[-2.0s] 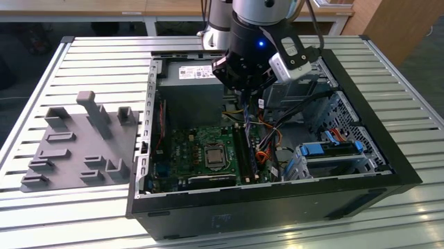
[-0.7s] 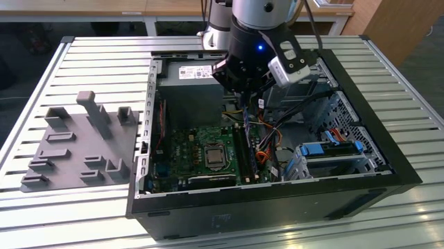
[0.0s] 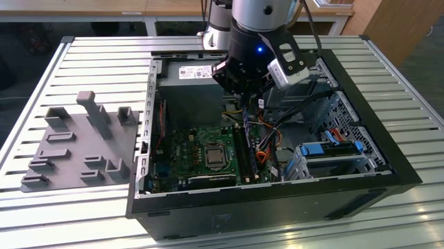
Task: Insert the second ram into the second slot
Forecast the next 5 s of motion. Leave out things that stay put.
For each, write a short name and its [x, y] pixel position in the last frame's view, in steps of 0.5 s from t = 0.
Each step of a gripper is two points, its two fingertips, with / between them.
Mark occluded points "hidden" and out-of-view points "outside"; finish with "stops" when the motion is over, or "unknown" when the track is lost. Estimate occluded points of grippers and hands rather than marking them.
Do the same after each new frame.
gripper: [246, 105]/[244, 105] [245, 105]/[244, 105] [245, 106]/[243, 106] [245, 107]/[243, 107] [245, 108]/[243, 108] [245, 110]/[243, 110] [245, 111]/[243, 111] [245, 111]/[243, 111] [244, 112]/[243, 112] stops

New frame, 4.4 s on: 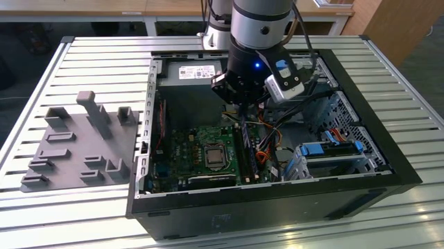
gripper: [244, 114]/[242, 114] [243, 115]/[241, 115] [243, 116]/[241, 116] [243, 116]/[241, 116] [243, 117]/[241, 117] [243, 117]/[241, 117] [243, 117]/[241, 117] [242, 118]/[241, 118] [242, 120]/[240, 120] stops

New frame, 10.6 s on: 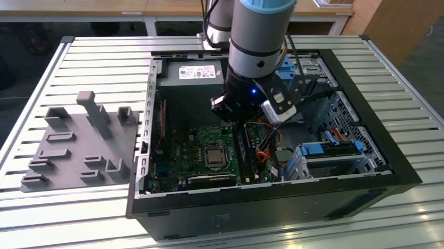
RAM stick: [242, 140] [243, 142] [243, 143] [243, 145] [245, 146] [246, 147] [246, 148] stops
gripper: [240, 129]/[238, 129] [240, 132]/[238, 132] [240, 133]/[238, 133] [240, 137]/[239, 137] [241, 138]/[240, 138] [243, 138]/[242, 138] [243, 140]/[242, 140] stops

